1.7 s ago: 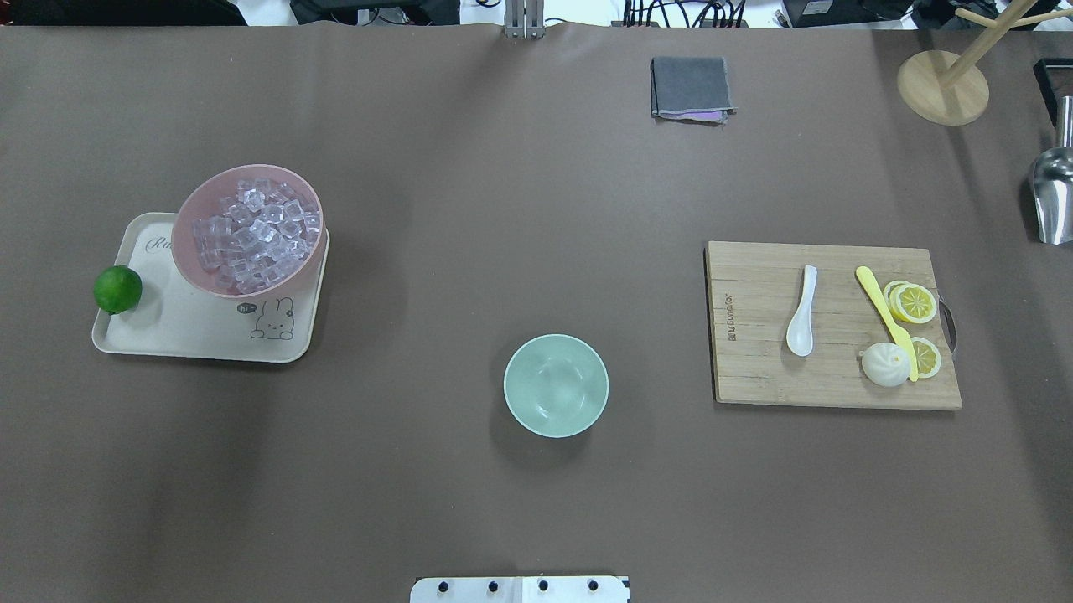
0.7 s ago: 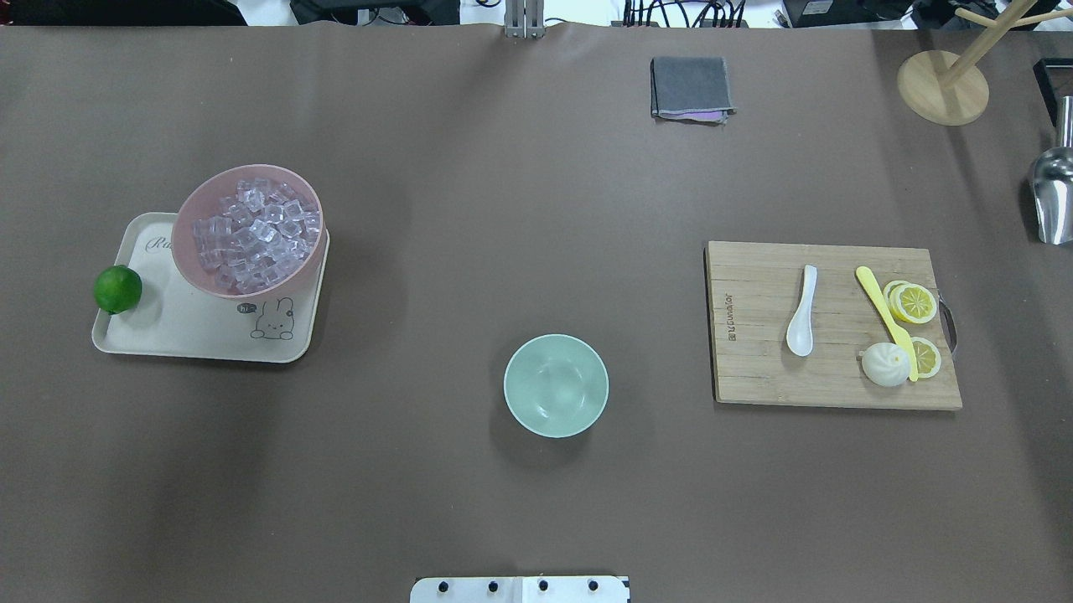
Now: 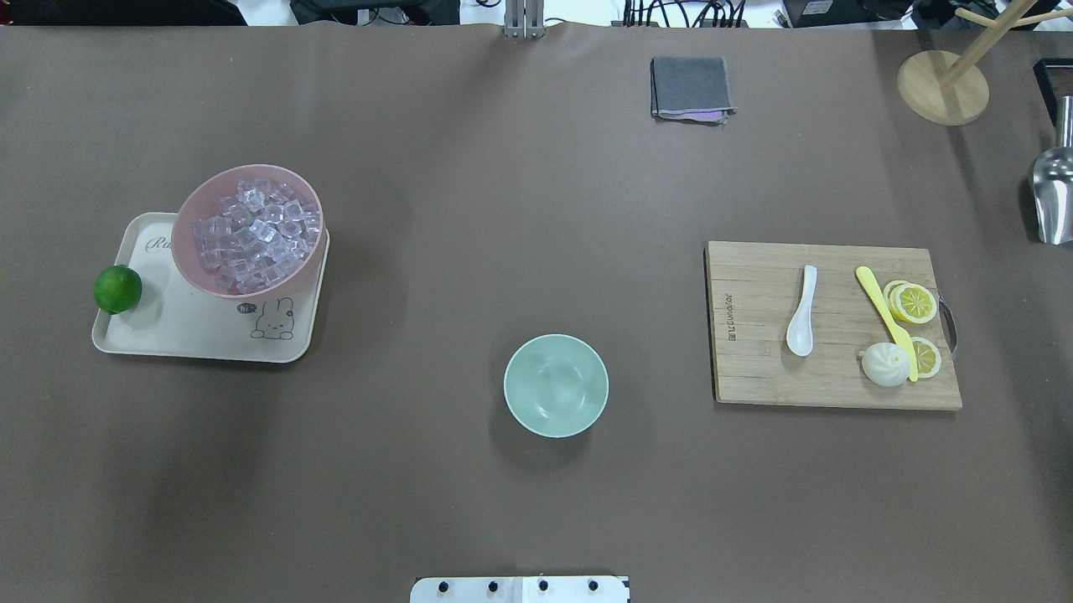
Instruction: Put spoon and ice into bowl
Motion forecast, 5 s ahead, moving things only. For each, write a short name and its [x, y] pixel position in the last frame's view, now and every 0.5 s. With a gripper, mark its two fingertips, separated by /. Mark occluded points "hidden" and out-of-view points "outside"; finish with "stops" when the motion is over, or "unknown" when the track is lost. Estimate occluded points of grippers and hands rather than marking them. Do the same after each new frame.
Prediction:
clear ice cube: [265, 231] [265, 231] [265, 231] [265, 231] [265, 231] [265, 231] [265, 231] [267, 231] [271, 231] [274, 227] [288, 224]
robot's left gripper: outside outside outside [55, 160]/[105, 182] [170, 188]/[221, 207] [220, 211]/[266, 230] [222, 216]/[266, 234] [238, 216]/[275, 232] [246, 219]/[277, 232] [259, 224]/[279, 232] [273, 215]/[287, 221]
robot's right gripper: outside outside outside [964, 220]/[1020, 204] [887, 230]/[946, 219] [872, 234]/[931, 222] stops

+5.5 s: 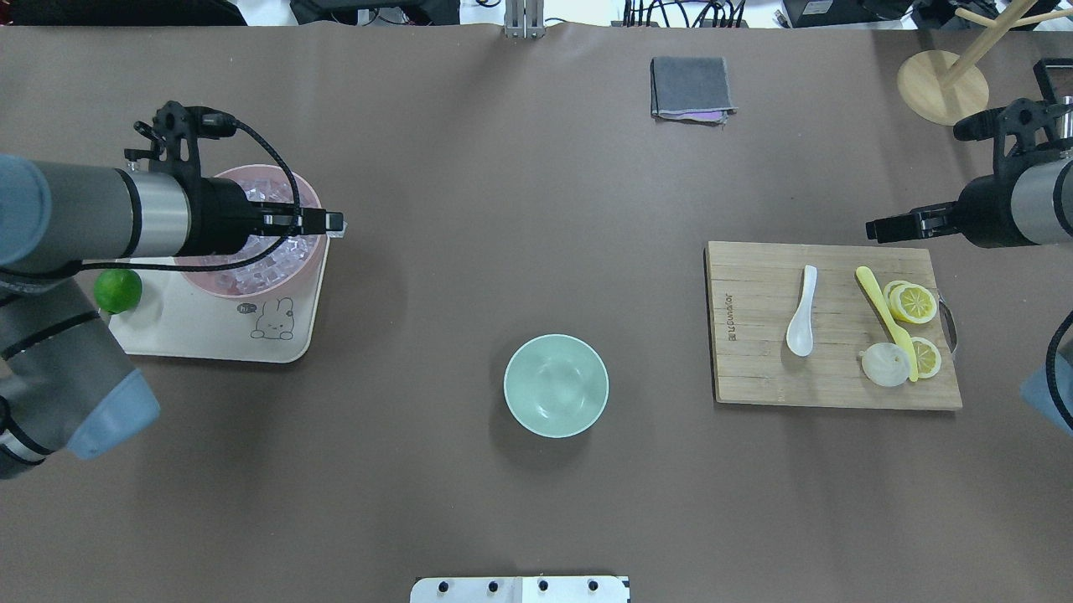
clear ice cube: [339, 223] [456, 313] [501, 348] [546, 383] [559, 396] [546, 391] stops
robot's left gripper: [332, 223]/[345, 225] [463, 319]/[477, 321] [534, 377]/[549, 379] [532, 379]/[568, 385] [526, 364]/[585, 369] [408, 281]/[473, 276] [117, 172]/[182, 190] outside outside outside outside
robot's right gripper: [867, 231]/[927, 219] [867, 230]/[928, 217] [864, 229]/[924, 216] [860, 228]/[920, 215] [857, 233]/[918, 220] [852, 240]/[913, 231] [829, 259]/[890, 258] [805, 281]/[863, 289] [791, 296]/[847, 306] [780, 296]/[810, 301] [780, 295]/[791, 297]

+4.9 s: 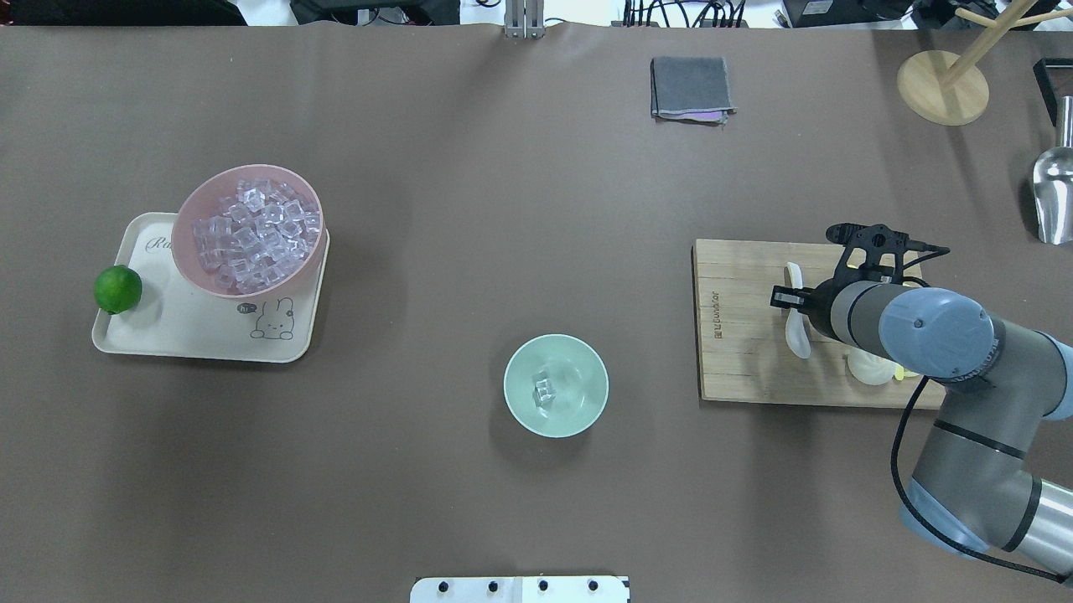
white ceramic spoon: [796, 313] [762, 307] [692, 323] hidden [579, 375] stops
robot's right gripper: [783, 296]/[794, 298] [756, 286]/[767, 288] [685, 302]/[697, 306] [602, 348]/[613, 353] [568, 363]/[580, 368] [558, 342]/[597, 358] [555, 319]/[620, 344] [575, 289]/[642, 310] [608, 253]/[677, 268] [780, 201]/[851, 192] [1036, 201]/outside

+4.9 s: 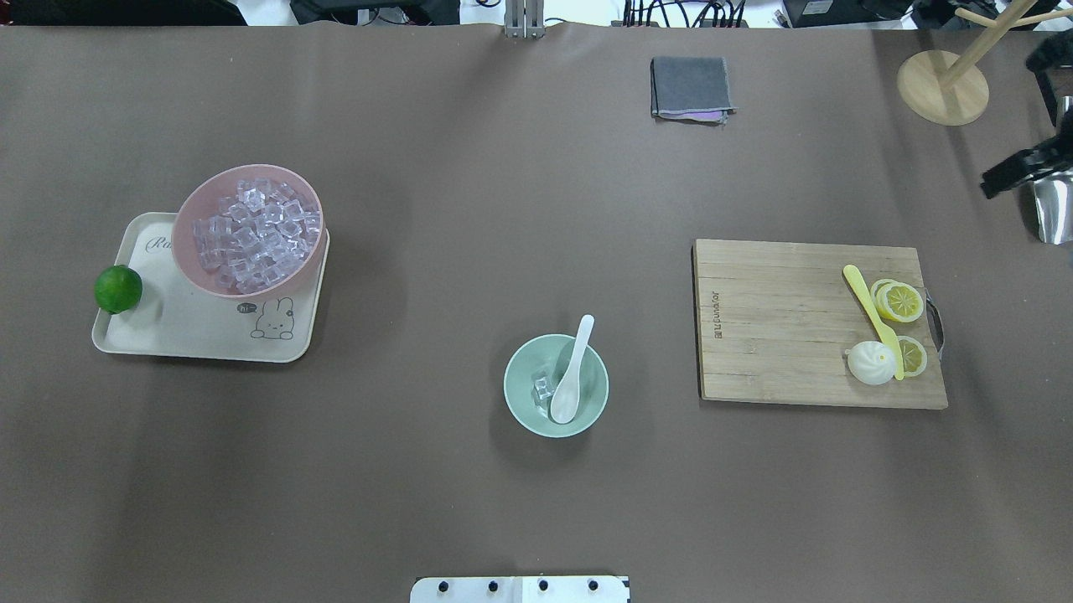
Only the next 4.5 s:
robot's right gripper: [985, 194]/[1053, 170] outside outside outside outside outside outside outside outside outside

